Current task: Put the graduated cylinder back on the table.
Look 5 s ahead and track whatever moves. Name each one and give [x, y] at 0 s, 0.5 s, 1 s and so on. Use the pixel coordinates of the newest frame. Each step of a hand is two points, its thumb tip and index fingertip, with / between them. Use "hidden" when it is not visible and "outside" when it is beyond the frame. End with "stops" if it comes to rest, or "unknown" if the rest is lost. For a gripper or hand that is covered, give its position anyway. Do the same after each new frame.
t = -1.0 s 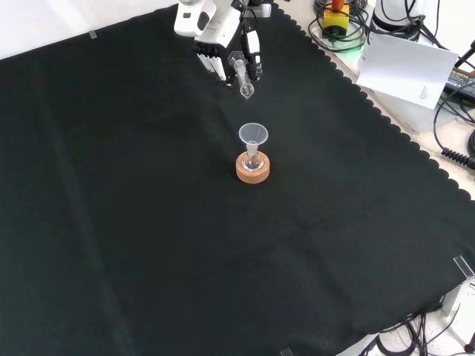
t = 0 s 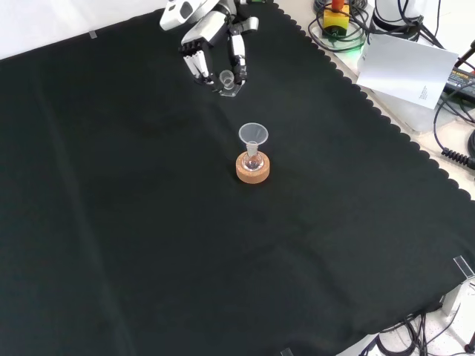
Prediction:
clear graduated cylinder: [229, 83] [212, 92] [202, 99] [201, 107] [202, 115] [202, 122] [199, 127] [197, 133] stops
white five-fingered robot hand: [238, 81]/[215, 86] [222, 89]/[200, 93] [212, 96]/[191, 100] [211, 104]/[190, 108] [212, 112]/[192, 117] [212, 119]/[192, 125] [210, 125]/[190, 130] [207, 131]/[188, 136] [206, 135]/[186, 140] stops

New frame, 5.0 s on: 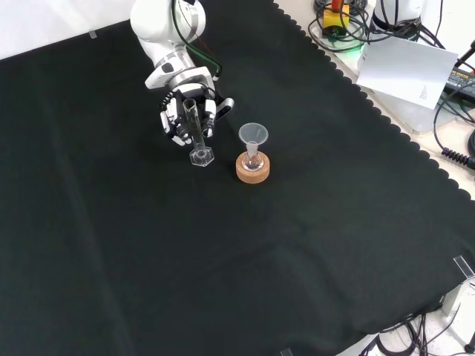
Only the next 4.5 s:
clear graduated cylinder: [197, 136] [199, 134] [197, 134] [195, 135] [192, 138] [189, 140] [186, 143] stops
white five-fingered robot hand: [208, 134]/[189, 139] [210, 133]/[191, 136] [208, 132]/[189, 136] [206, 134]/[187, 138] [204, 137]/[184, 141] [202, 137]/[177, 143] [200, 138]/[170, 146] [199, 129]/[163, 137] [200, 105]/[155, 109] [202, 81]/[148, 81]

